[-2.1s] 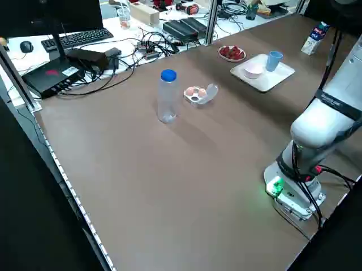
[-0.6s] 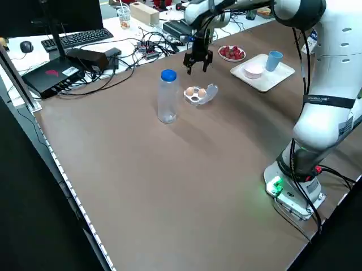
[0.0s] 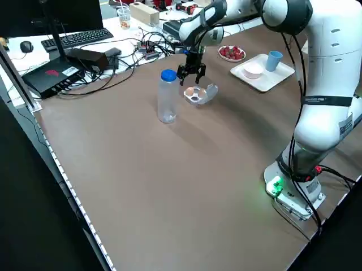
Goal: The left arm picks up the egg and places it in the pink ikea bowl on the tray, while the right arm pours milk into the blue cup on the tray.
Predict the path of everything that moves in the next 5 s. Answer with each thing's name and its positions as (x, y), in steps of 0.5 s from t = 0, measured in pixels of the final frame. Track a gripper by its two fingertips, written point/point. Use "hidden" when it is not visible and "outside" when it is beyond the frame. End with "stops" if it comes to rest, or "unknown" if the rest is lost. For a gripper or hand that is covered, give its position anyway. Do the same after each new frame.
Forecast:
brown egg: (189, 92) (190, 92) (191, 91) (191, 91) (191, 91) (197, 79) (203, 67) (235, 54) (246, 54) (253, 56) (260, 59)
left gripper: (182, 85)/(197, 84) (184, 89)/(196, 88) (186, 94)/(195, 93) (186, 94)/(195, 92) (187, 94)/(195, 92) (192, 82)/(201, 80) (197, 69)/(206, 68) (231, 57)/(238, 55) (244, 57)/(249, 53) (252, 60)/(255, 55) (260, 63)/(260, 57)

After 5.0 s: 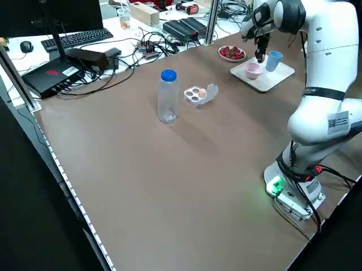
brown egg: (260, 59) (257, 63) (255, 68) stops
blue and white milk carton: (315, 38) hidden hidden hidden hidden (307, 25) (300, 29) (294, 33) stops
left gripper: (260, 63)/(260, 57) (256, 63)/(258, 56) (252, 63)/(256, 56) (241, 54)/(249, 48) (227, 39)/(239, 35) (215, 27)/(231, 25) (215, 21)/(233, 20) (215, 18)/(234, 17) (213, 17)/(232, 16) stops
right gripper: (322, 39)/(312, 33) (322, 37)/(312, 31) (322, 34)/(312, 29) (320, 31)/(310, 25) (317, 26)/(307, 22) (313, 24)/(302, 19) (303, 30)/(296, 23) (296, 35)/(291, 26) stops

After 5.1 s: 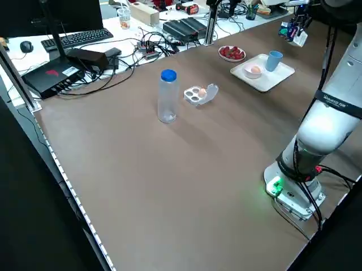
blue and white milk carton: (294, 33) (302, 23) (306, 24) (311, 26) (315, 28) (316, 31) (317, 35) (318, 37) stops
right gripper: (296, 35)/(291, 27) (306, 23)/(298, 18) (312, 24)/(303, 18) (317, 26)/(308, 20) (322, 28)/(312, 22) (323, 31)/(313, 26) (324, 35)/(314, 29) (325, 37)/(315, 31) (325, 38)/(315, 32) (326, 40)/(313, 34) (328, 41)/(312, 34)

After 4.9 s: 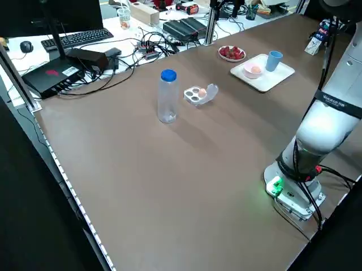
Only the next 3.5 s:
right gripper: (328, 42)/(311, 36) (329, 37)/(314, 30) (331, 31)/(316, 25) (332, 26)/(319, 20) (333, 20)/(319, 15) outside outside outside

